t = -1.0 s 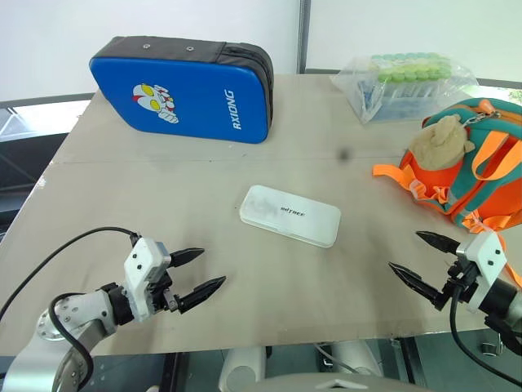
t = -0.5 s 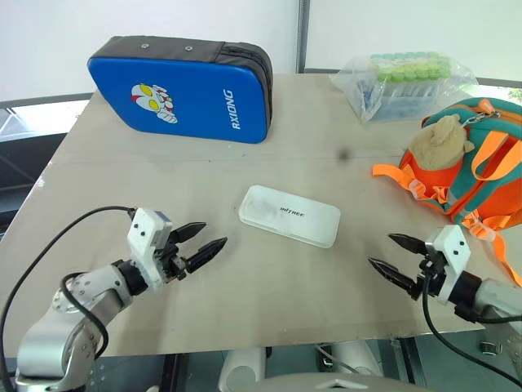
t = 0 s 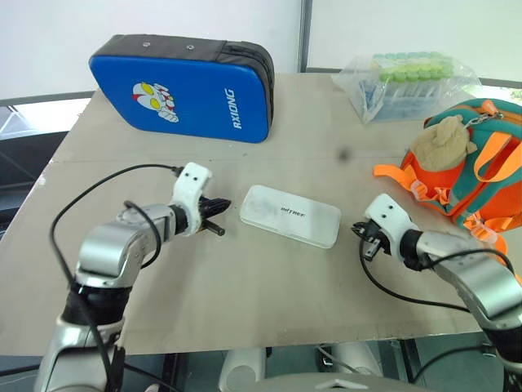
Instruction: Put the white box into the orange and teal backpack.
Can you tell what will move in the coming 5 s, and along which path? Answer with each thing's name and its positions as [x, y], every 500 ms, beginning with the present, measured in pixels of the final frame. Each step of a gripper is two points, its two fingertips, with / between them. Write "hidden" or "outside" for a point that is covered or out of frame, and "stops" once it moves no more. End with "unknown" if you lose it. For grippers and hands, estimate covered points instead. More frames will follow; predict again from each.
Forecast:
white flat box: [290, 216] [291, 222] [292, 221] [288, 219] [282, 208] [284, 185] [280, 169] [215, 128] [213, 135] [261, 157] hidden
orange and teal backpack: [475, 163] [475, 163] [475, 163] [475, 163] [474, 163] [474, 161] [472, 157] [423, 158] [358, 164] [368, 174] [362, 167]
beige plush zipper keychain: [440, 143] [435, 141] [435, 141] [435, 141] [435, 141] [435, 140] [436, 130] [359, 126] [307, 168] [325, 190] [318, 181]
left gripper: [229, 201]/[231, 203] [243, 249]/[245, 251] [238, 239]/[242, 237] [263, 221]/[268, 216] [269, 211]/[273, 208] [270, 190]/[274, 186] [268, 173]/[271, 170] [213, 137]/[216, 133] [208, 149]/[210, 146] [266, 164]/[269, 171] [328, 144]/[331, 153]
right gripper: [353, 225]/[352, 229] [341, 207]/[339, 209] [341, 204]/[340, 207] [335, 203]/[335, 206] [351, 196]/[350, 198] [405, 181]/[403, 179] [449, 159]/[446, 154] [367, 149]/[364, 144] [338, 184]/[335, 181] [354, 203]/[351, 203] [348, 192]/[344, 191]

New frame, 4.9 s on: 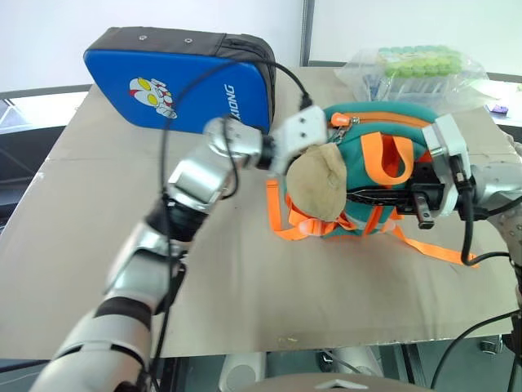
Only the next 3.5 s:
orange and teal backpack: [365, 168] [351, 160] [351, 158] [349, 156] [343, 140] [354, 127] [355, 139] [356, 147]
beige plush zipper keychain: [316, 181] [325, 178] [312, 163] [297, 161] [237, 185] [256, 171] [263, 181] [267, 186]
left gripper: [347, 148]/[349, 154] [251, 131]/[259, 152] [325, 170]/[336, 170] [310, 158]/[314, 153] [247, 180]/[250, 176] [266, 168]/[268, 165] [241, 194]/[256, 204] [218, 220]/[241, 238]
right gripper: [347, 195]/[344, 194] [348, 178]/[345, 177] [339, 173]/[336, 172] [339, 162]/[336, 160] [378, 123]/[375, 120] [389, 104]/[387, 100] [417, 167]/[401, 185] [439, 217]/[414, 247]

